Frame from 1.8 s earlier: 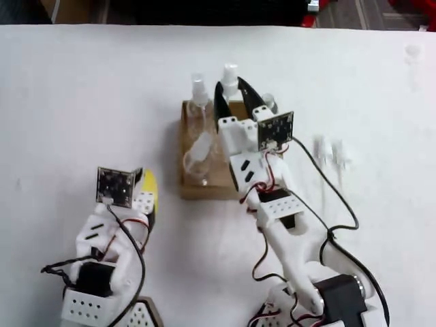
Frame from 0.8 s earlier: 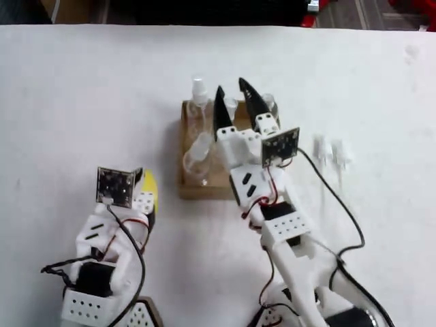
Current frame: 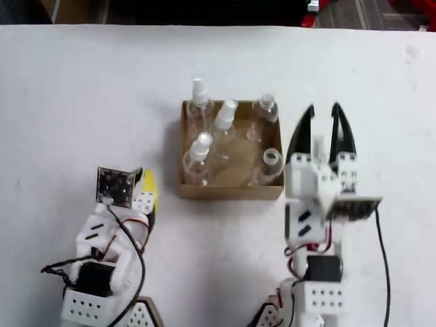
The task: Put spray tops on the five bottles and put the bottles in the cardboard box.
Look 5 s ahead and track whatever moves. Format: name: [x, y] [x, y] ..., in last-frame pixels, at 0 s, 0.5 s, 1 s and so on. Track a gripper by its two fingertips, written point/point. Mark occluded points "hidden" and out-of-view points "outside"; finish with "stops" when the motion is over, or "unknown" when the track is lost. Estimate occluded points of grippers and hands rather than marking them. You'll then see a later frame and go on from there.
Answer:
right gripper: [313, 104]/[337, 102] [327, 125]/[350, 126] [343, 139]/[364, 143] [349, 145]/[370, 150] [347, 148]/[354, 151] [347, 148]/[358, 151] [347, 149]/[371, 155] [347, 149]/[386, 161] [355, 147]/[379, 155] [361, 132]/[368, 134] [359, 117]/[368, 119]

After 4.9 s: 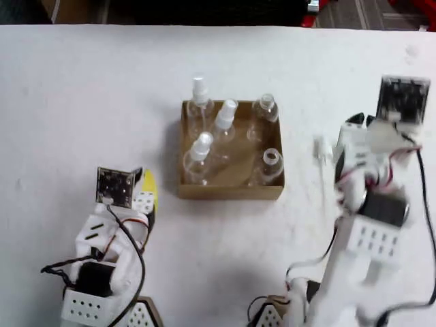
white spray top: [323, 154] [323, 154] [323, 154] hidden hidden hidden [339, 108] [344, 107] [341, 123] [341, 123] [344, 67]
right gripper: [362, 113]/[370, 115] [347, 132]/[360, 134] [330, 140]/[345, 142] [319, 143]/[334, 145] [317, 140]/[331, 141] [321, 131]/[332, 133] [337, 95]/[349, 97] [343, 92]/[356, 94] [342, 106]/[357, 108] [341, 102]/[356, 104] [338, 43]/[354, 45]

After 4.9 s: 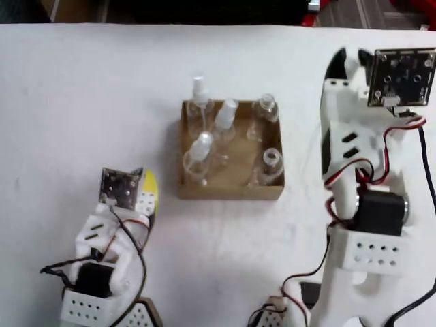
white spray top: [349, 72] [323, 47] [301, 29] [294, 37] [287, 45] [281, 66] [275, 81] [273, 88] [273, 93] [271, 97] [270, 98]
right gripper: [343, 48]/[360, 50] [318, 25]/[334, 24] [295, 8]/[311, 6] [287, 16]/[305, 14] [279, 23]/[298, 22] [274, 44]/[288, 42] [269, 58]/[281, 56] [267, 66]/[278, 64] [269, 68]/[288, 63] [278, 66]/[300, 60] [295, 87]/[316, 84]

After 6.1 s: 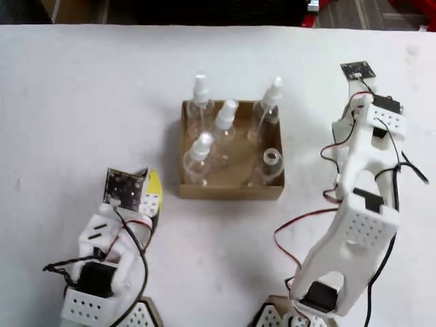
white spray top: hidden hidden hidden hidden hidden [355, 133] [340, 119] [327, 110] [317, 94] [309, 92] [304, 100]
right gripper: [337, 145]/[354, 149] [336, 149]/[349, 151] [339, 143]/[350, 145] [343, 129]/[355, 132] [347, 112]/[361, 115] [353, 114]/[370, 117] [331, 101]/[352, 101] [316, 89]/[338, 87] [309, 73]/[329, 70] [302, 72]/[321, 69] [297, 80]/[315, 79]

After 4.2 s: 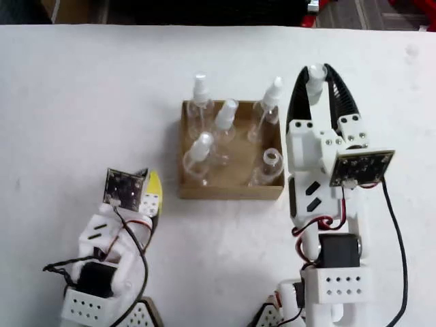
white spray top: [313, 87] [307, 95] [302, 103] [299, 108] hidden hidden hidden hidden [275, 151] stops
right gripper: [306, 66]/[326, 63] [300, 76]/[317, 74] [295, 84]/[313, 82] [291, 91]/[310, 90] [287, 98]/[310, 95] [283, 105]/[310, 101] [284, 113]/[311, 110] [293, 122]/[315, 124] [298, 130]/[316, 136] [290, 134]/[307, 138] [283, 135]/[298, 138]

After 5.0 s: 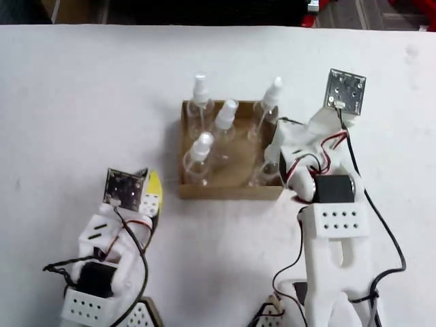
right gripper: [283, 135]/[298, 138] [285, 105]/[300, 108] [286, 74]/[302, 78] [272, 82]/[290, 84] [270, 84]/[286, 87] [272, 83]/[287, 86] [273, 83]/[287, 85] [269, 82]/[282, 82] [265, 84]/[278, 83] [267, 86]/[280, 85] [269, 89]/[282, 87]

